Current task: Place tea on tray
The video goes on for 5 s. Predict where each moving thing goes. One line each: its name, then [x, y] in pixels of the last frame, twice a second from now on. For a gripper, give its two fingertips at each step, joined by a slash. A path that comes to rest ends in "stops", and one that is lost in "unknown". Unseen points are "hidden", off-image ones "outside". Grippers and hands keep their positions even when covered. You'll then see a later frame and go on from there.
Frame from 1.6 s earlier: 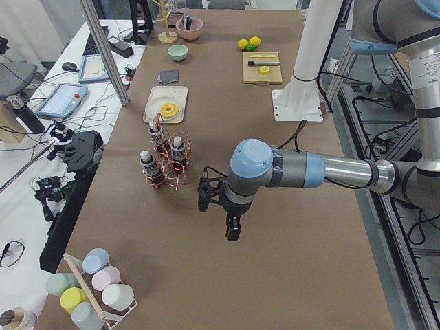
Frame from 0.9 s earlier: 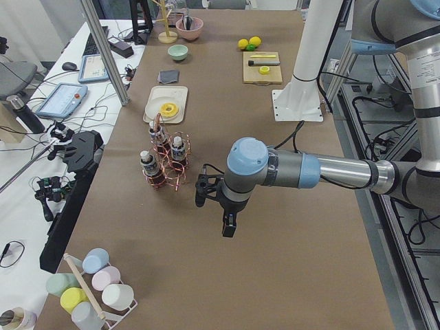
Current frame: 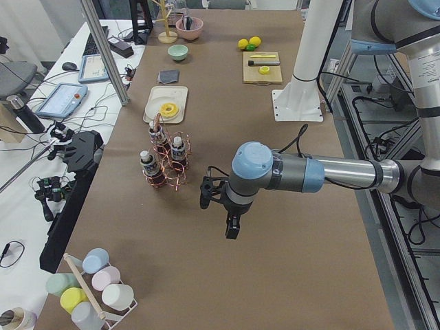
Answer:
tea bottle with white cap: [178, 155] [178, 155] [178, 155] [178, 155] [178, 155] [178, 155] [178, 155] [178, 155] [178, 155] [178, 152] [179, 137]
robot's left gripper: [228, 234]/[230, 208] [225, 230]/[228, 205] [221, 227]/[225, 202] [214, 206]/[216, 182] [191, 171]/[198, 153] [183, 148]/[187, 130] [179, 148]/[183, 135] [177, 149]/[182, 137] [177, 146]/[180, 138] [175, 141]/[177, 136] [174, 121]/[176, 115]

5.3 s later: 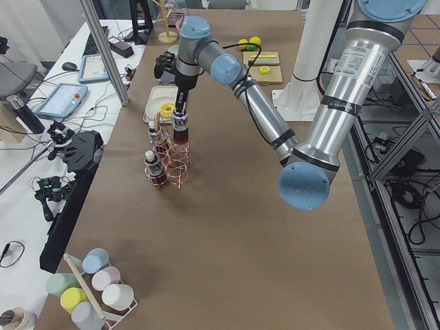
tea bottle with white cap: [180, 127] [198, 113] [216, 99] [228, 90] stops
robot's left gripper: [186, 105]/[188, 99] [211, 79]/[212, 74] [226, 73]/[226, 70] [230, 77]/[231, 73] [231, 78]/[231, 74] [232, 78]/[232, 75] [232, 79]/[233, 75] [232, 80]/[233, 71] [230, 78]/[232, 67] [217, 89]/[219, 77] [207, 107]/[209, 92]
robot's right gripper: outside outside outside outside outside outside outside outside outside outside [211, 2]/outside

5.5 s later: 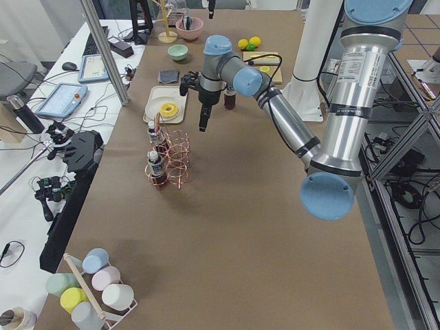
tea bottle with white cap: [229, 93] [229, 93] hidden hidden hidden hidden hidden hidden [165, 81] stops
robot's left gripper: [202, 130]/[206, 115] [203, 145]/[206, 129] [201, 153]/[203, 135] [205, 158]/[206, 139] [210, 163]/[211, 144] [212, 164]/[212, 145] [212, 165]/[212, 146] [211, 166]/[211, 147] [211, 165]/[211, 146] [209, 162]/[209, 143] [209, 161]/[209, 142]
robot's right gripper: [210, 16]/[211, 13] [213, 47]/[214, 42] [225, 66]/[226, 59] [230, 75]/[230, 67] [230, 79]/[230, 72] [230, 79]/[230, 76] [222, 73]/[223, 70] [191, 67]/[192, 63] [165, 65]/[166, 61] [161, 67]/[162, 64] [162, 69]/[163, 64]

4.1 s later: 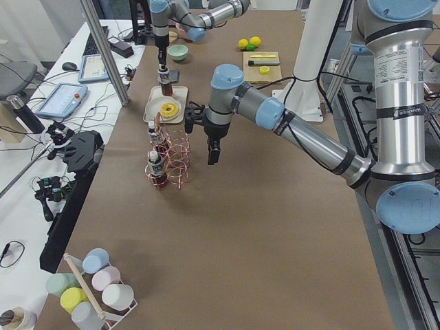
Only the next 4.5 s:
robot's left gripper: [210, 164]/[210, 145] [209, 162]/[209, 142] [209, 161]/[209, 142] [208, 160]/[208, 141] [206, 160]/[207, 141] [201, 176]/[204, 157] [202, 186]/[205, 165] [208, 198]/[210, 176] [210, 212]/[213, 189] [209, 211]/[212, 189]
robot's right gripper: [163, 66]/[163, 62] [161, 67]/[162, 64] [162, 68]/[163, 63] [164, 60]/[166, 52] [181, 37]/[181, 30] [197, 14]/[194, 7] [210, 0]/outside outside stops

